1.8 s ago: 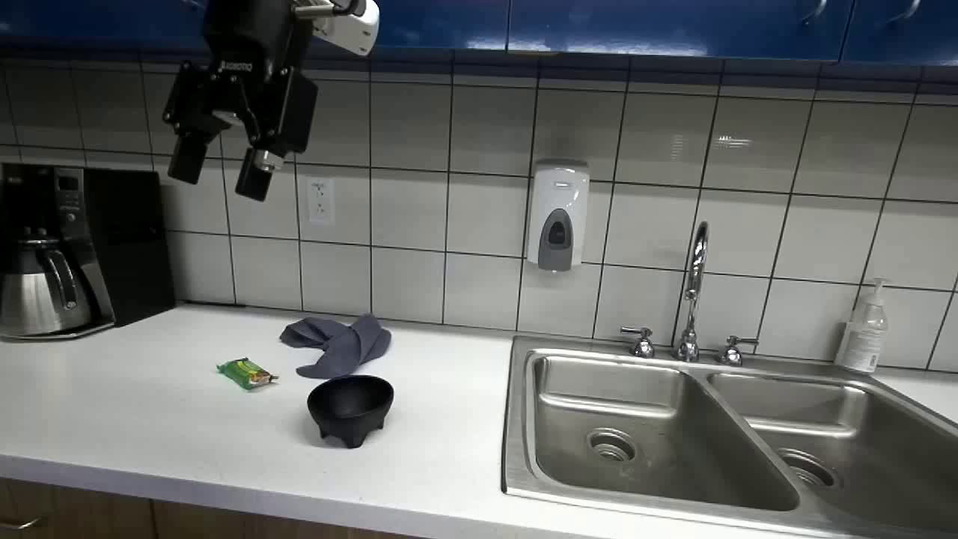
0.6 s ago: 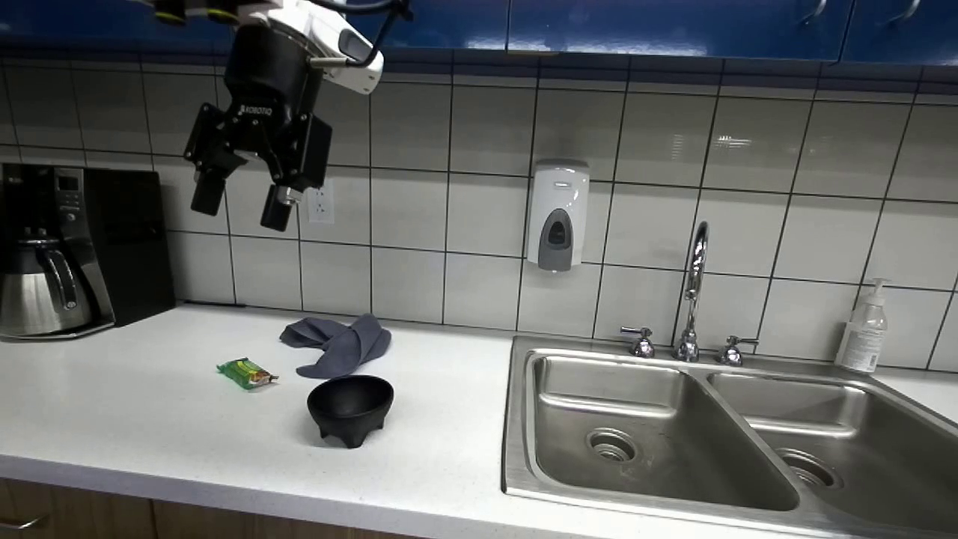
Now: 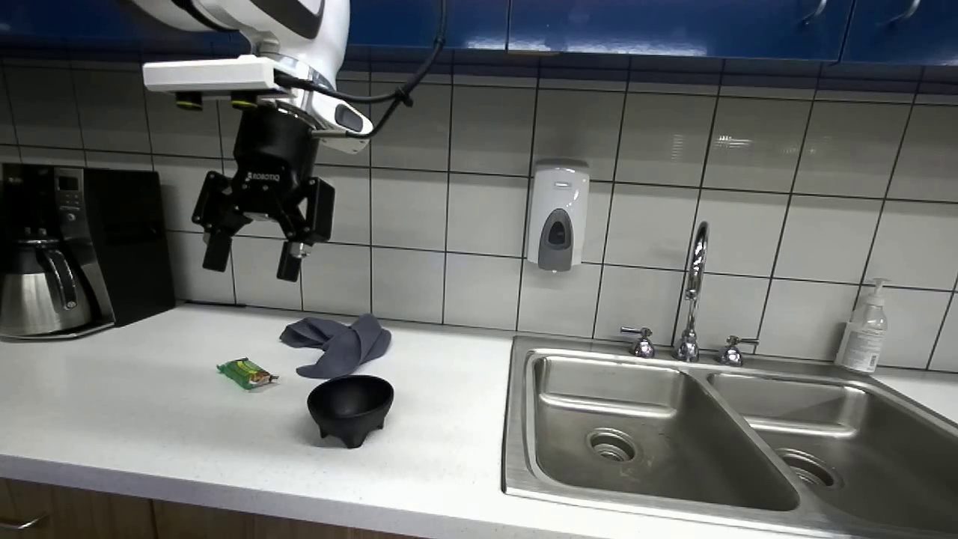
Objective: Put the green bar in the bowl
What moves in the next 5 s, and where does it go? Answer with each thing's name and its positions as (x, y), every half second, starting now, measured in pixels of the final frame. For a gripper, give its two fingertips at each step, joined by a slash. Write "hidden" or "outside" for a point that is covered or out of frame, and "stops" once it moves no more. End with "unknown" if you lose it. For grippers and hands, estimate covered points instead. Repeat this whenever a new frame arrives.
gripper: (287, 279)/(216, 269) (292, 317)/(218, 309) (299, 335)/(219, 334) (320, 326)/(246, 334) (318, 322)/(253, 331) (304, 332)/(245, 343) (280, 348)/(220, 359) (272, 354)/(214, 365) (269, 355)/(213, 368) stops

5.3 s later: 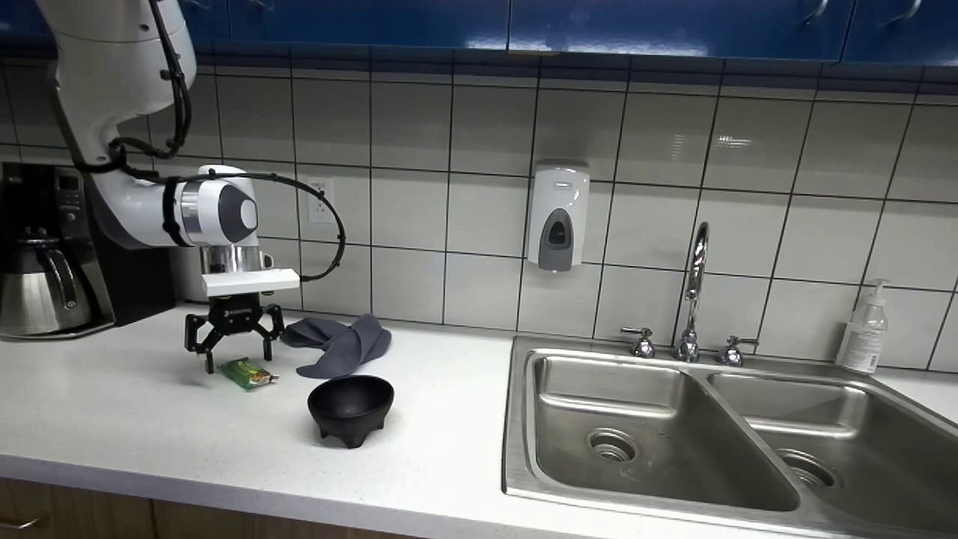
green snack bar: (247, 374) (247, 374) (247, 374) (247, 374) (249, 374) (255, 373) (260, 370) (265, 354) (273, 346) (287, 345) (305, 345)
gripper: (266, 360)/(214, 372) (266, 360)/(214, 372) (266, 361)/(214, 374) (273, 360)/(224, 374) (274, 363)/(226, 377) (266, 367)/(242, 374) (265, 366)/(244, 372) (272, 350)/(251, 356) (282, 343)/(261, 348) (294, 341)/(271, 346) (320, 339)/(298, 343)

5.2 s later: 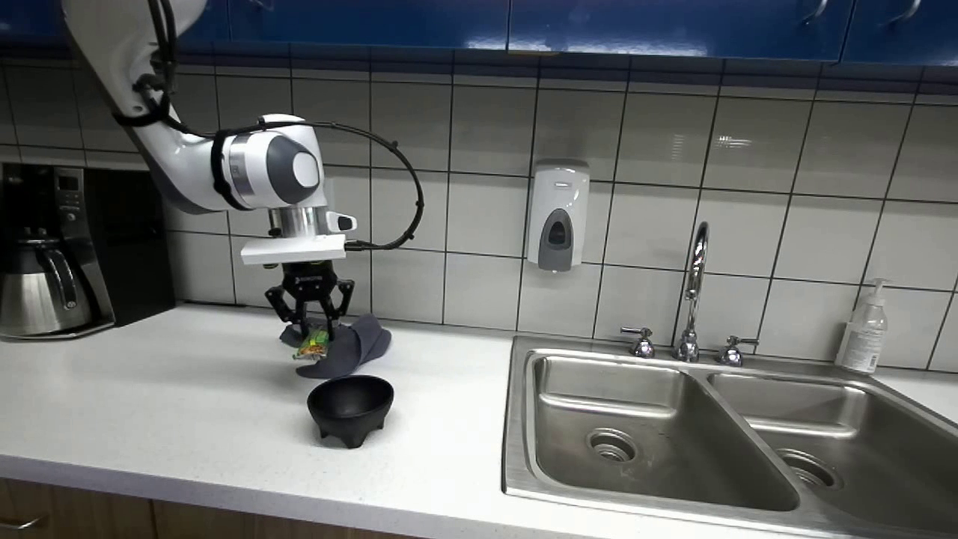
green snack bar: (313, 344) (329, 351) (344, 359) (349, 367) (346, 376) (343, 384) (347, 386) stops
gripper: (331, 340)/(308, 343) (347, 345)/(324, 347) (365, 356)/(342, 357) (376, 358)/(352, 360) (367, 373)/(344, 375) (362, 381)/(338, 383) (367, 376)/(332, 379) (370, 365)/(315, 371) (359, 344)/(303, 346) (341, 331)/(281, 332) (305, 346)/(238, 346)

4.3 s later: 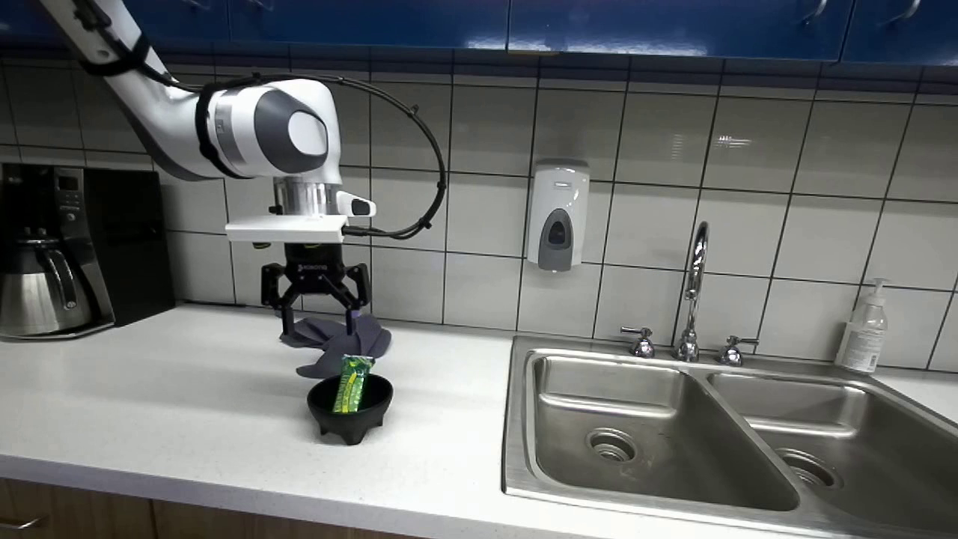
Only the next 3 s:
gripper: (350, 333)/(291, 335) (316, 339)/(251, 340) (297, 349)/(229, 349) stops

